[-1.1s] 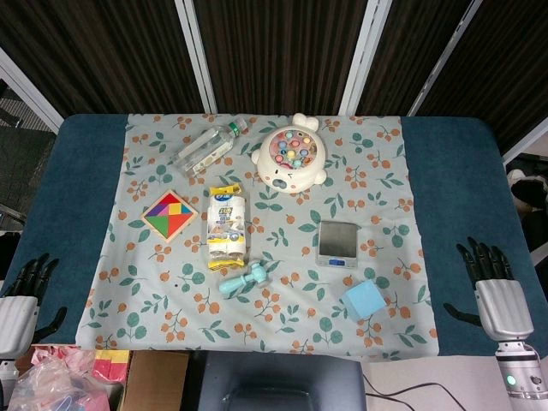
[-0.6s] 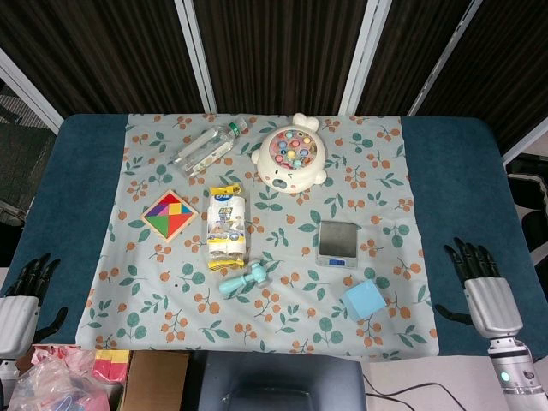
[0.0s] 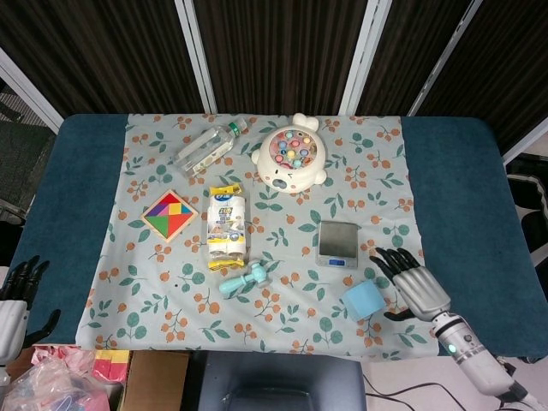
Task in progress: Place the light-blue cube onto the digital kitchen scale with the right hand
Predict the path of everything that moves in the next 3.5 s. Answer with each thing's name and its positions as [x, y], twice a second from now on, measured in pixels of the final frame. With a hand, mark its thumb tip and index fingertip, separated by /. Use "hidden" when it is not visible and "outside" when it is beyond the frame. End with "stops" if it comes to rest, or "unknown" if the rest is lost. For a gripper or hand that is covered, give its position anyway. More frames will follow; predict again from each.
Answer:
light-blue cube: [363, 301] [357, 300] [355, 287] [364, 254] [349, 238] [344, 234] stops
right robot hand: [384, 314]/[370, 257] [359, 317]/[341, 266] [354, 304]/[349, 266] [362, 271]/[362, 236] [348, 254]/[348, 219] [348, 254]/[345, 204] [377, 264]/[381, 205] [438, 284]/[458, 225]

